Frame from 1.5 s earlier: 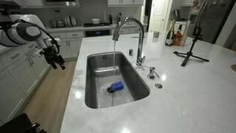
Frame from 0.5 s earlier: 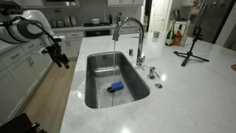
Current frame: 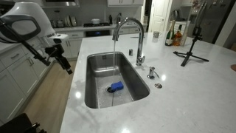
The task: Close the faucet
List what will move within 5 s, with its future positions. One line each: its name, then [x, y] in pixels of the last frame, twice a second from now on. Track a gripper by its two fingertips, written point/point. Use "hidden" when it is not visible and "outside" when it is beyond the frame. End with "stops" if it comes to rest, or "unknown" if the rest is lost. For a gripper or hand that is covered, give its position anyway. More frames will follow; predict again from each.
gripper: [71, 73]/[66, 69] [81, 80]/[76, 71] [97, 73]/[91, 65] [116, 72]/[109, 66] [126, 70]/[117, 64] [128, 73]/[120, 67] [139, 64]/[131, 60] [143, 64]/[137, 60] [146, 63]/[140, 59] [148, 66]/[142, 61] [153, 64]/[147, 60]

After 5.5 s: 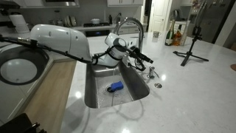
gripper: [152, 62]/[148, 60] [151, 59]/[150, 59] [149, 58]/[149, 58] [146, 57]/[146, 57] [146, 56]/[146, 56] [146, 55]/[145, 55] [145, 55]/[145, 55] [148, 55]/[145, 55] [150, 54]/[145, 53] [150, 52]/[145, 52] [146, 46]/[141, 49]

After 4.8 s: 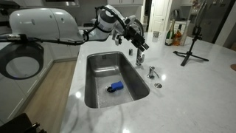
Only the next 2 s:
gripper: [148, 48]/[144, 51] [144, 47]/[138, 48] [138, 54]/[129, 53] [132, 54]/[122, 52] [132, 56]/[122, 53]

